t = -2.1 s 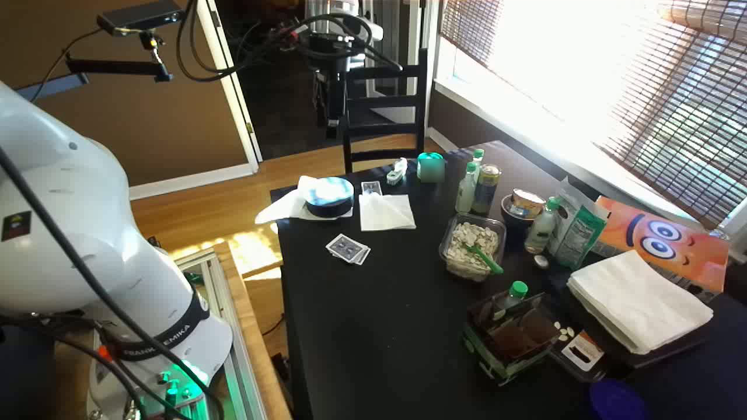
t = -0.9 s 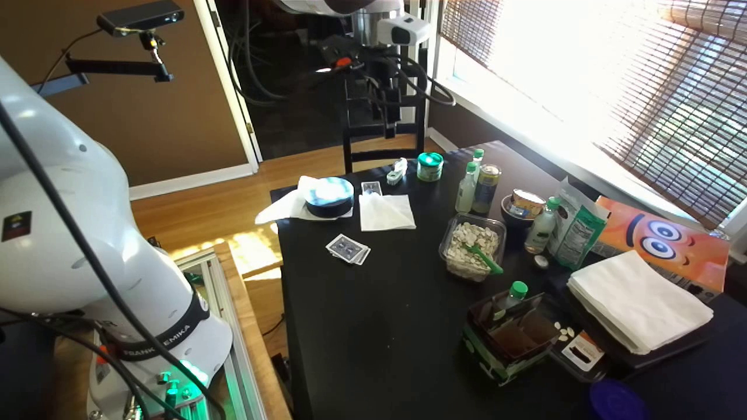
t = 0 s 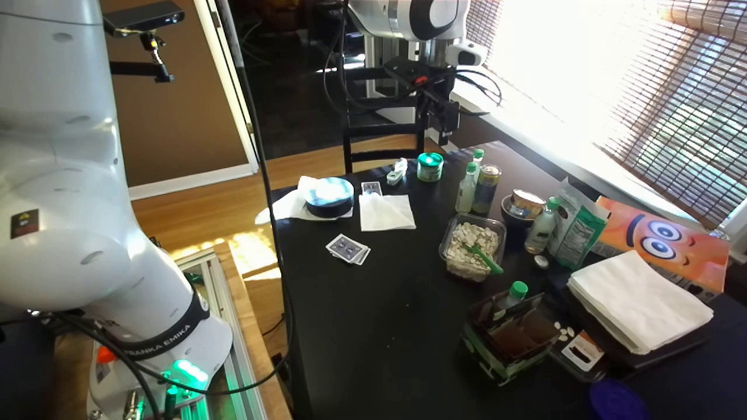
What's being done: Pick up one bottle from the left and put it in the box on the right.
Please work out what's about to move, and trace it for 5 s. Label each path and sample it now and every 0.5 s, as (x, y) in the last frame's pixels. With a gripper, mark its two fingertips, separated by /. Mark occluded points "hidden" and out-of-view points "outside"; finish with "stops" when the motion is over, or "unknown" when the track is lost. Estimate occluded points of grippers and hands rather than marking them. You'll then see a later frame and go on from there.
pale bottle with green cap: (466, 190) (466, 190) (466, 190) (466, 190) (466, 190) (466, 190) (465, 190) (465, 190) (465, 180) (469, 167) (475, 159)
gripper: (443, 144)/(426, 130) (452, 147)/(434, 132) (465, 165)/(445, 151) (470, 166)/(450, 151) (474, 178)/(456, 162) (474, 180)/(461, 167) (473, 177)/(465, 169) (470, 179)/(465, 174) (471, 168)/(466, 163) (473, 146)/(467, 140) (468, 139)/(462, 134)

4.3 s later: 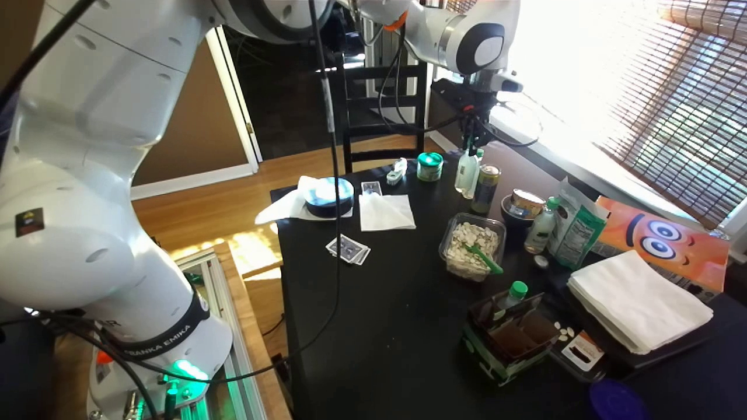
pale bottle with green cap: (466, 170) (472, 163) (478, 155) (483, 155) (484, 170) (497, 189) (522, 229) (534, 279) (540, 309) (529, 315) (519, 317)
gripper: (472, 155)/(467, 150) (471, 137)/(466, 132) (472, 141)/(466, 135) (489, 129)/(484, 122) (493, 151)/(490, 142) (497, 157)/(494, 148) (536, 205)/(538, 193) (542, 263)/(549, 249) (546, 292)/(555, 279) (527, 290)/(536, 279) (523, 301)/(532, 290)

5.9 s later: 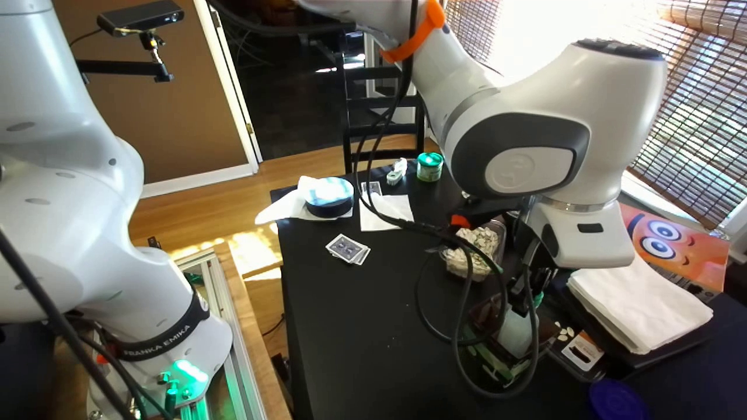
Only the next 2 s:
pale bottle with green cap: (517, 324) (510, 332) (505, 335) (496, 343) (502, 338)
gripper: (521, 313)/(530, 302) (513, 324)/(523, 315) (508, 330)/(517, 321) (499, 341)/(509, 333) (504, 344)/(531, 321)

